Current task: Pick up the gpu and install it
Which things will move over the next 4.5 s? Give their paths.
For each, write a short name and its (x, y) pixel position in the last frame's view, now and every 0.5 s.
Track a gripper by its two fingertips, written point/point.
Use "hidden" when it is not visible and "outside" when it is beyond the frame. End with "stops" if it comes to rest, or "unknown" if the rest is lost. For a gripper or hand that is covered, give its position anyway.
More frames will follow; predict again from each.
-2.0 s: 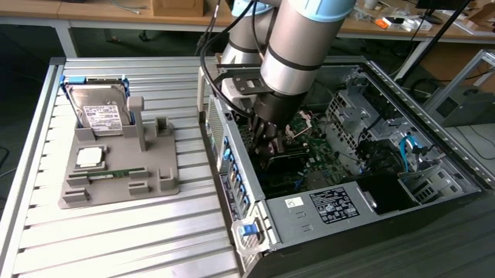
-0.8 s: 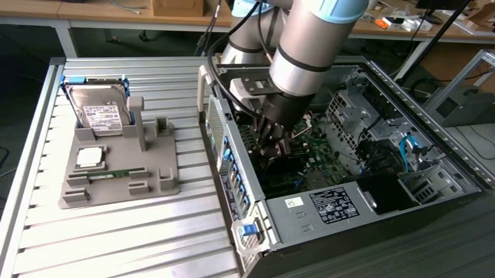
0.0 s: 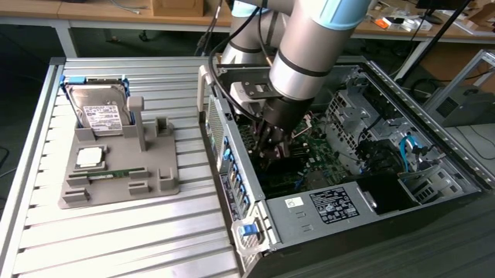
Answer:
gripper: (257, 158)/(257, 158) (256, 159)/(256, 160) (256, 161)/(256, 161) (256, 161)/(256, 162) (257, 160)/(257, 160) (261, 158)/(261, 158) (271, 157)/(271, 157) (281, 155)/(281, 155) (293, 154)/(293, 154) (299, 153)/(299, 153)

